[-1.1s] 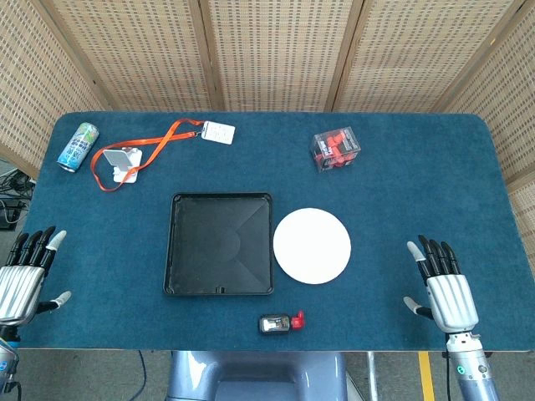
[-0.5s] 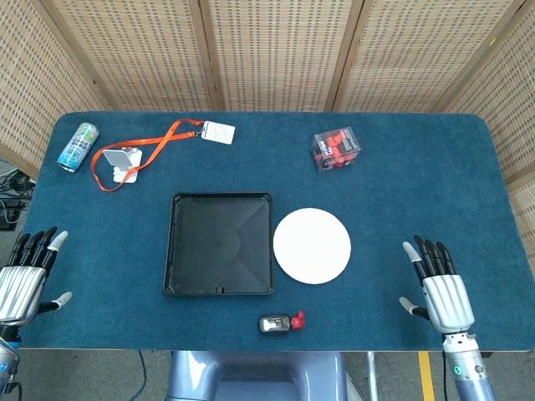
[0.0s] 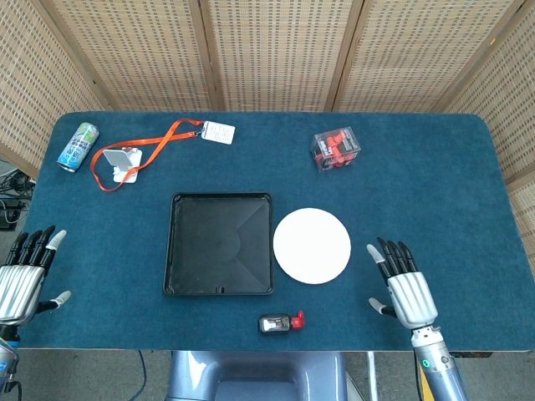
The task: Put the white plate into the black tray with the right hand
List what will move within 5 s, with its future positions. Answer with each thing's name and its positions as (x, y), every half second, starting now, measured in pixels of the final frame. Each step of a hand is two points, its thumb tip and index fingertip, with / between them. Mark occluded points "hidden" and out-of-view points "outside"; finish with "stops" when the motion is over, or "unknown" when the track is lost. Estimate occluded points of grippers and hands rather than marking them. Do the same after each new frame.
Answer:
white round plate: (312, 246) (312, 246) (312, 246) (312, 246) (311, 245) (311, 245) (311, 244) (312, 241) (320, 233) (316, 223) (298, 211)
right robot hand: (370, 300)/(369, 246) (343, 288)/(339, 242) (340, 282)/(337, 240) (336, 281)/(331, 241) (332, 279)/(327, 244) (331, 278)/(327, 255) (330, 277)/(329, 261) (329, 274)/(329, 262) (331, 270)/(333, 260) (326, 262)/(328, 253) (312, 252)/(313, 243)

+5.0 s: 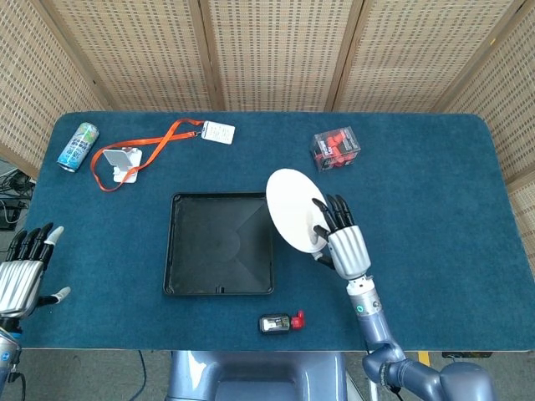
white round plate: (298, 211) (252, 209) (222, 221) (231, 234) (227, 238) (235, 243) (243, 253) (237, 247) (226, 235) (224, 236) (226, 240)
right robot hand: (312, 252)/(313, 243) (273, 250)/(272, 240) (242, 259)/(240, 247) (237, 265)/(234, 247) (235, 266)/(230, 242) (247, 273)/(242, 242) (260, 281)/(255, 244) (252, 275)/(247, 238) (238, 266)/(230, 227) (236, 269)/(226, 222) (246, 282)/(231, 230)

